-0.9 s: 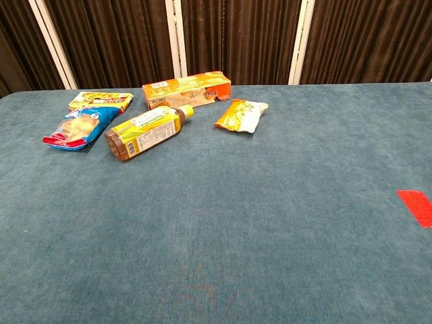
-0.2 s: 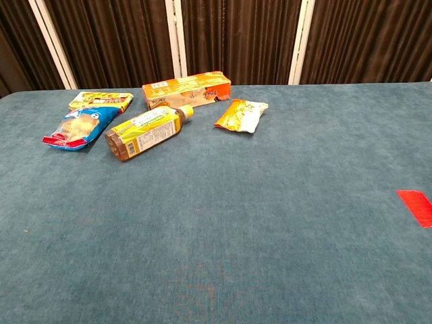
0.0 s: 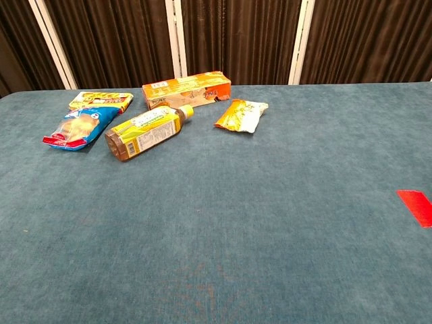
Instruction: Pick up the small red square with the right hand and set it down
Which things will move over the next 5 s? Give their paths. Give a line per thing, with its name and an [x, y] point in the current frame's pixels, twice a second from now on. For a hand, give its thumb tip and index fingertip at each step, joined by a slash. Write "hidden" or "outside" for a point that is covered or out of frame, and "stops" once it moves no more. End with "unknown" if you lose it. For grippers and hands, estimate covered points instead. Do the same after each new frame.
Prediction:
red tape piece: [420, 208] [420, 208] [420, 208] [420, 208] [420, 208] [419, 207] [419, 200] [417, 187] [396, 159] [398, 132] hidden
right hand: outside [431, 223]/[431, 202] [431, 227]/[431, 208] [430, 229]/[431, 212] [424, 226]/[430, 215] [424, 222]/[431, 215] [431, 207]/[431, 202] [423, 173]/[428, 173] [401, 140]/[410, 141] [409, 110]/[419, 113] outside

